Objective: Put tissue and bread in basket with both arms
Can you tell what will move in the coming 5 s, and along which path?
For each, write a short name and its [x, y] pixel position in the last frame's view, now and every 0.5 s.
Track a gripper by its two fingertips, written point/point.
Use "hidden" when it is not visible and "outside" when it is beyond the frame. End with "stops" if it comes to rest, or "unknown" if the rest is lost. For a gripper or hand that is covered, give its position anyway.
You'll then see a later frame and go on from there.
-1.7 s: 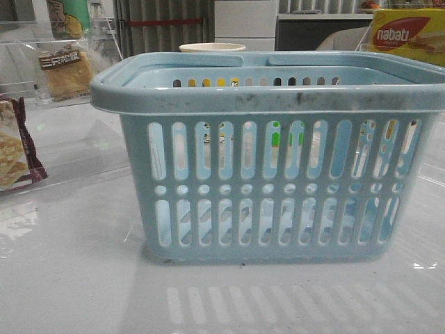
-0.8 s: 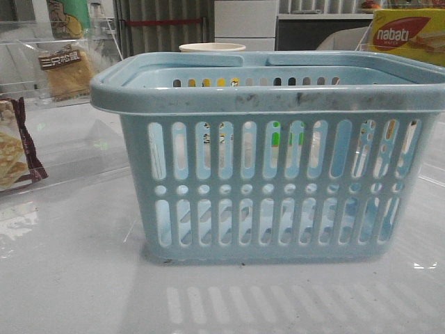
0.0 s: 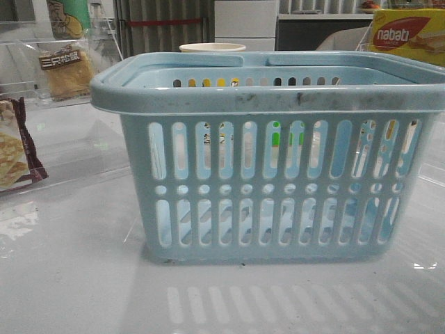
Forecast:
black tissue pack: hidden hidden hidden hidden hidden hidden hidden hidden [290, 61] [321, 175] [327, 219]
right gripper: outside outside outside outside outside outside outside outside [284, 68]/[315, 63] [268, 68]/[315, 66] outside

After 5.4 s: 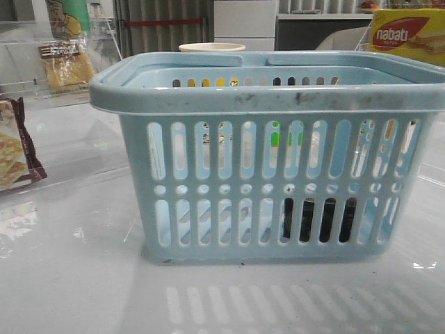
bread in clear wrapper: [66, 66] [66, 66] [66, 66] [66, 66] [67, 66] [67, 65] [65, 56] [76, 27] [161, 59] [246, 92] [243, 133]
left gripper: outside outside outside [49, 54]/[33, 38] [61, 61]/[36, 47] [73, 72]/[44, 61] [59, 61]/[51, 56] [61, 17]/[52, 13] [143, 48]/[132, 44] [225, 79]/[212, 75] outside

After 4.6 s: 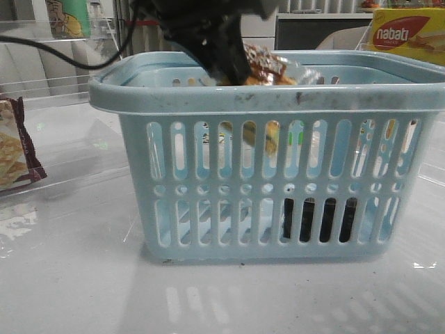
bread in clear wrapper: [260, 97] [240, 140] [223, 174] stops

